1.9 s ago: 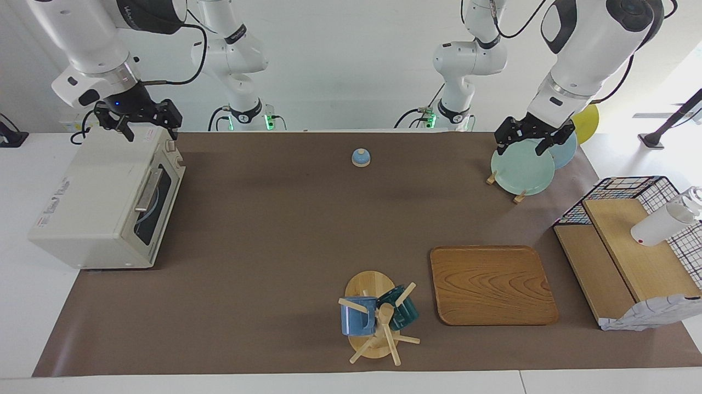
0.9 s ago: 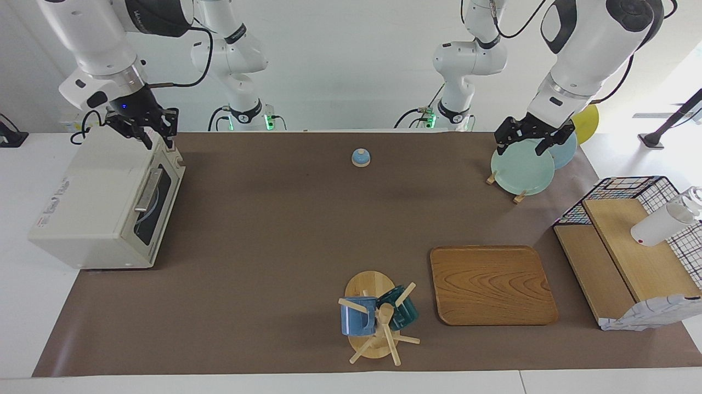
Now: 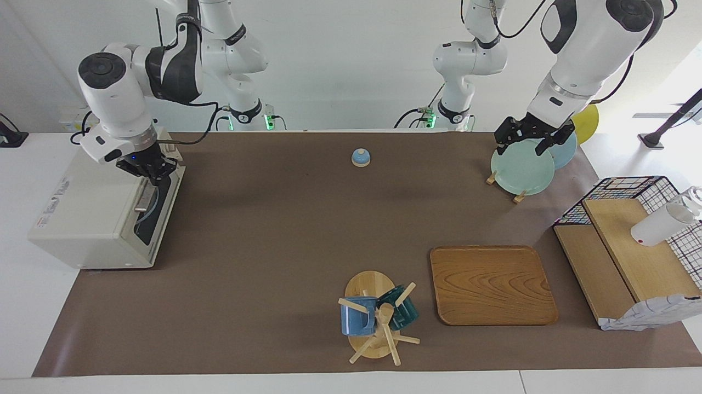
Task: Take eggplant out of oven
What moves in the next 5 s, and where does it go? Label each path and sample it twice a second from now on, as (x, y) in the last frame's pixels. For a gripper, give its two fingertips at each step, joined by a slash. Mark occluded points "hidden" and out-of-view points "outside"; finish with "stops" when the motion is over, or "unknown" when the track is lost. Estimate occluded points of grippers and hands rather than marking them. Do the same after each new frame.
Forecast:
oven door: (155, 210) (155, 210) (155, 210) (162, 212) (180, 216) (188, 219) stops
light blue plate: (138, 201) (138, 201) (138, 201) (138, 201) (146, 201) (152, 203) (155, 204) stops
dark purple eggplant: hidden hidden hidden (134, 208) (144, 206) (152, 207) stops
robot's right gripper: (156, 183)/(156, 183) (153, 187)/(153, 187) (155, 188)/(155, 188) (175, 194)/(175, 194) (207, 212)/(207, 212) (219, 224)/(220, 224) (224, 229)/(224, 229) (245, 226)/(251, 226) (197, 196)/(211, 196) (184, 200)/(198, 201) (182, 202)/(196, 202)

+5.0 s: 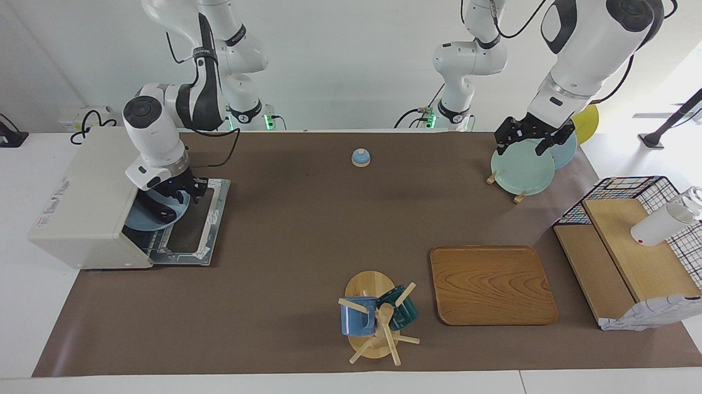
light blue plate: (158, 204) (158, 204) (155, 206) (213, 205) (276, 206) (344, 211) (357, 214) stops
dark purple eggplant: (156, 207) (156, 207) (154, 208) (206, 210) (264, 212) (332, 215) (347, 216) (367, 214) (353, 215) stops
robot's left gripper: (502, 152)/(538, 152) (502, 152)/(538, 152) (502, 152)/(538, 152) (502, 152)/(538, 152) (502, 152)/(538, 152) (502, 152)/(538, 152) (503, 153)/(538, 152) (502, 153)/(538, 152) (451, 167)/(482, 162) (380, 185)/(410, 182) (336, 202)/(365, 204)
robot's right gripper: (182, 202)/(196, 202) (186, 202)/(195, 202) (185, 201)/(186, 201) (228, 199)/(229, 199) (309, 196)/(309, 196) (372, 206)/(373, 206) (385, 208)/(387, 208) (375, 206)/(393, 204) (291, 210)/(294, 210) (243, 222)/(243, 222) (225, 224)/(226, 224)

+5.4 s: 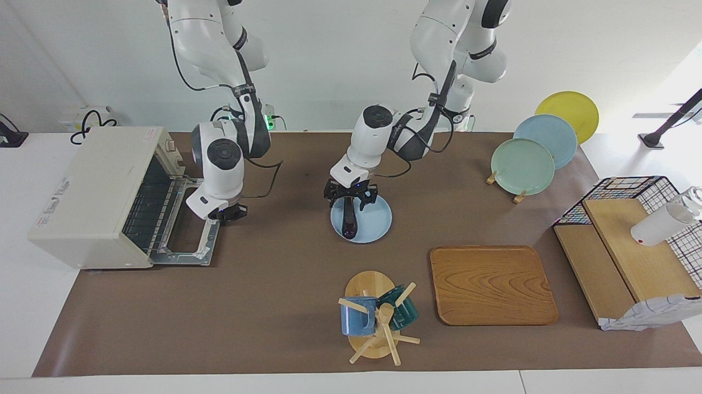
oven door: (192, 221) (186, 218) (168, 213) (157, 211) stops
dark purple eggplant: (350, 216) (350, 216) (350, 216) (352, 218) (401, 226) (467, 243) (495, 277) (493, 283) (483, 283) (474, 282) (476, 282)
robot's left gripper: (331, 209)/(359, 211) (332, 214)/(359, 216) (336, 218)/(357, 219) (341, 220)/(353, 221) (373, 215)/(386, 215) (466, 238)/(479, 238) (484, 278)/(497, 278) (487, 281)/(499, 281) (487, 271)/(518, 273) (507, 235)/(540, 236) (522, 166)/(558, 166)
robot's right gripper: (222, 224)/(223, 224) (213, 215)/(214, 215) (185, 201)/(186, 201) (151, 190)/(153, 190) (159, 181)/(168, 181) (180, 183)/(191, 182) (161, 175)/(197, 173) (149, 167)/(189, 165) (146, 162)/(187, 161) (145, 153)/(186, 152) (147, 149)/(187, 148)

